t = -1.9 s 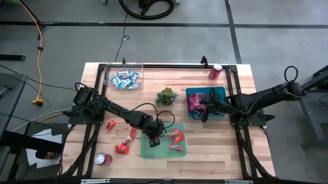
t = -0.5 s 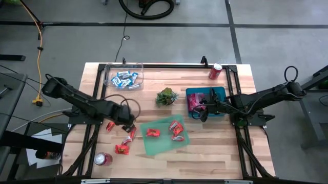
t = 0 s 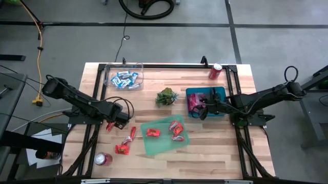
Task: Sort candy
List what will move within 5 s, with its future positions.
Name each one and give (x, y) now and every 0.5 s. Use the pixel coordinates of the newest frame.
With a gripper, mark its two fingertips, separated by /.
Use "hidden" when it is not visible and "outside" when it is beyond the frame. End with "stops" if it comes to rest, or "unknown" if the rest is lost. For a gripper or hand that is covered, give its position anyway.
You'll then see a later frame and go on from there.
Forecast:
orange wrapped candy: (110, 125) (112, 124) hidden hidden hidden hidden hidden hidden hidden hidden (155, 141)
robot's left gripper: (109, 118)/(116, 123) (113, 122)/(116, 123) (127, 113)/(127, 113) (150, 108)/(150, 108) (163, 129)/(163, 129) (163, 140)/(163, 140) (159, 139)/(159, 139) (159, 139)/(159, 139) (160, 141)/(160, 142) (156, 123)/(158, 127) (151, 108)/(155, 112)
robot's right gripper: (195, 106)/(199, 101) (195, 106)/(199, 101) (195, 106)/(199, 101) (195, 107)/(199, 101) (196, 110)/(200, 105) (197, 113)/(201, 107) (195, 117)/(199, 114) (195, 118)/(200, 116) (195, 121)/(200, 118) (190, 128)/(193, 124) (190, 131)/(190, 131)

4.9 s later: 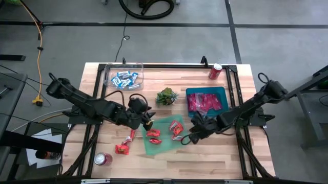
robot's left gripper: (152, 108)/(155, 112) (151, 111)/(154, 115) (150, 111)/(154, 115) (136, 113)/(140, 117) (123, 138)/(127, 142) (120, 138)/(124, 142) (122, 140)/(125, 143) (122, 140)/(125, 142) (121, 141)/(124, 143) (121, 133)/(121, 133) (140, 113)/(140, 113)
robot's right gripper: (189, 131)/(190, 131) (188, 139)/(188, 139) (186, 149)/(186, 149) (194, 133)/(194, 133) (197, 126)/(197, 126) stops

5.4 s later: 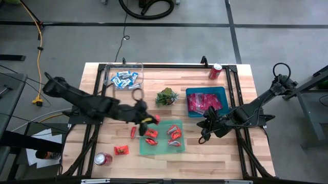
orange and silver wrapped candy: (156, 120) hidden hidden hidden hidden (166, 137) stops
wide orange wrapped candy: (121, 150) (121, 150) (121, 150) (121, 150) (121, 150) (121, 150) hidden (121, 150) (121, 150) (125, 146) (132, 134)
robot's left gripper: (156, 120)/(156, 120) (168, 134)/(168, 134) (163, 138)/(163, 138) (163, 137)/(163, 138) (159, 131)/(161, 137) (144, 112)/(149, 118) (127, 145)/(128, 153) (126, 143)/(126, 150) (127, 144)/(127, 151) (126, 146)/(126, 150) (125, 149)/(125, 149)
robot's right gripper: (197, 125)/(197, 125) (199, 121)/(199, 121) (201, 120)/(201, 120) stops

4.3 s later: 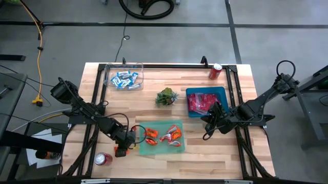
wide orange wrapped candy: (121, 150) (129, 139) (137, 127) (145, 116) (156, 122) (168, 129) hidden hidden hidden hidden (162, 129)
robot's left gripper: (127, 144)/(126, 150) (125, 149)/(125, 149) (129, 140)/(129, 140) (145, 112)/(145, 112) (153, 112)/(153, 112) (169, 131)/(169, 131) (164, 129)/(164, 129) (164, 126)/(164, 126) (165, 127)/(165, 127) (158, 124)/(160, 130) (133, 122)/(139, 126)

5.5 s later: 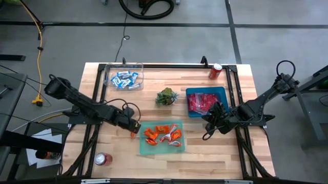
narrow orange wrapped candy: (133, 133) (133, 133) (131, 131) (139, 110) (146, 105) (163, 126) hidden hidden hidden (162, 146) (162, 146)
robot's left gripper: (129, 125)/(136, 128) (131, 125)/(137, 128) (132, 126)/(132, 126) (139, 105)/(139, 105) (146, 97)/(146, 97) (160, 117)/(160, 117) (173, 137)/(173, 137) (167, 145)/(167, 145) (166, 144)/(167, 145) (159, 112)/(161, 119) (141, 96)/(141, 97)
robot's right gripper: (202, 117)/(202, 117) (202, 117)/(202, 117) (202, 117)/(202, 117) (202, 117)/(202, 117) (202, 117)/(202, 117) (202, 117)/(202, 117) (202, 117)/(202, 117) (202, 117)/(202, 117) (202, 117)/(202, 117) (200, 117)/(200, 117) (196, 106)/(196, 105)

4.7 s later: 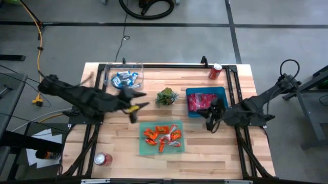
robot's left gripper: (148, 96)/(151, 104) (142, 100)/(142, 100) (144, 92)/(144, 92) (136, 93)/(136, 93) (129, 95)/(129, 95) (129, 99)/(129, 99) (131, 101)/(131, 101) stops
robot's right gripper: (197, 112)/(197, 112) (196, 105)/(196, 104) (201, 102)/(201, 102) (206, 98)/(207, 97) (206, 98)/(207, 98) (204, 106)/(204, 106) (214, 100)/(214, 100) (213, 105)/(213, 105) (209, 106)/(209, 106) (206, 106)/(206, 106) (205, 107)/(205, 107)

